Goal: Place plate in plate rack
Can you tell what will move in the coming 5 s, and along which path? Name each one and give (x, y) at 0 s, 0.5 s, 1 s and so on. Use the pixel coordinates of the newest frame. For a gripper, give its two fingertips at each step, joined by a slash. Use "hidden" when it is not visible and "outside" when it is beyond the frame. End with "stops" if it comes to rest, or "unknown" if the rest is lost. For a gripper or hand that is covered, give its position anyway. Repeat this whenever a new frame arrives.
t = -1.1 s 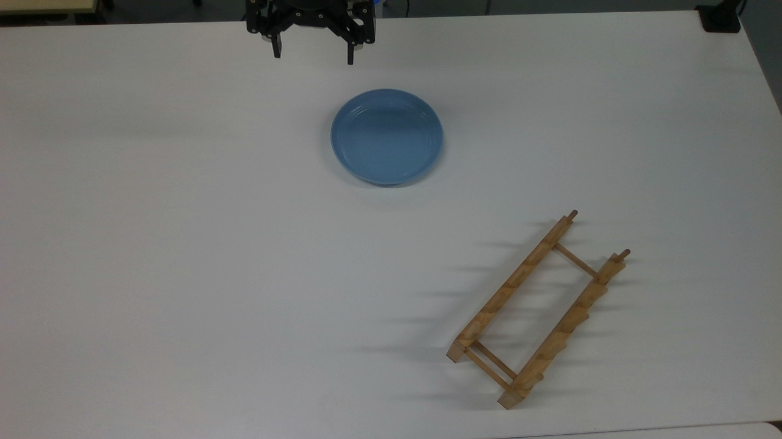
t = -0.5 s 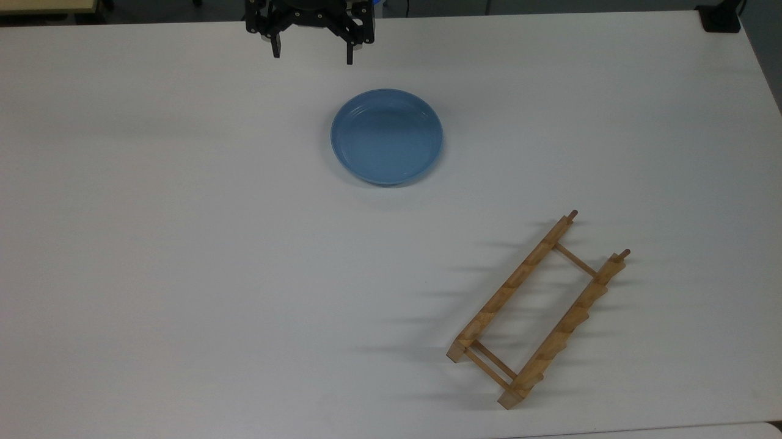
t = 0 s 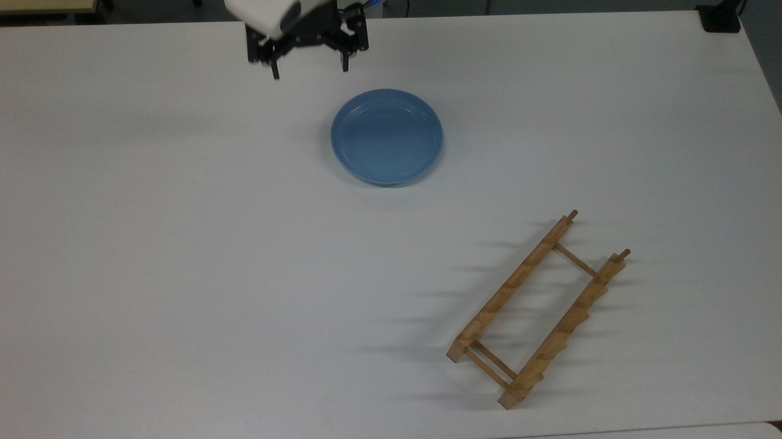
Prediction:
blue plate: (387, 137) (387, 137) (387, 137) (387, 137) (388, 137) (388, 136) (393, 137) (456, 170) (524, 214) (568, 250) (569, 264)
gripper: (279, 71)/(343, 66) (293, 156)/(339, 137) (310, 170)/(342, 154) (334, 161)/(345, 156) (338, 160)/(348, 154) (339, 158)/(345, 155) (336, 141)/(339, 140) (379, 146)/(382, 145) (462, 174)/(466, 175) (501, 210)/(505, 211) (513, 230)/(517, 231)

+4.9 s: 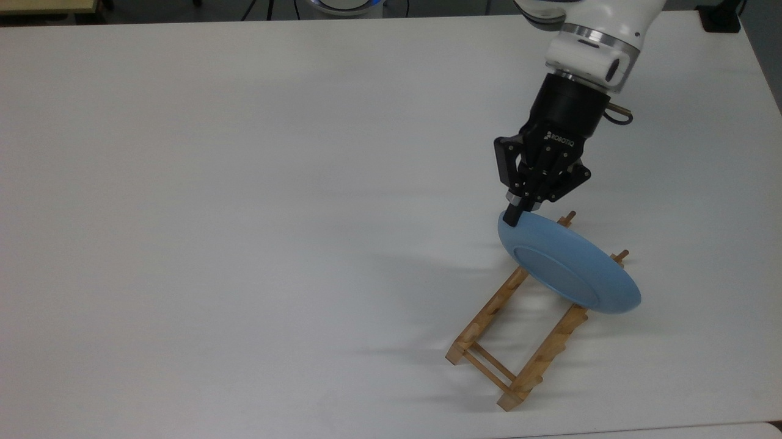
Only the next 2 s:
blue plate: (569, 261) (568, 279) stops
gripper: (509, 226)/(513, 227) (510, 235)/(529, 240) (501, 208)/(559, 227) (465, 166)/(537, 185) (347, 105)/(419, 111)

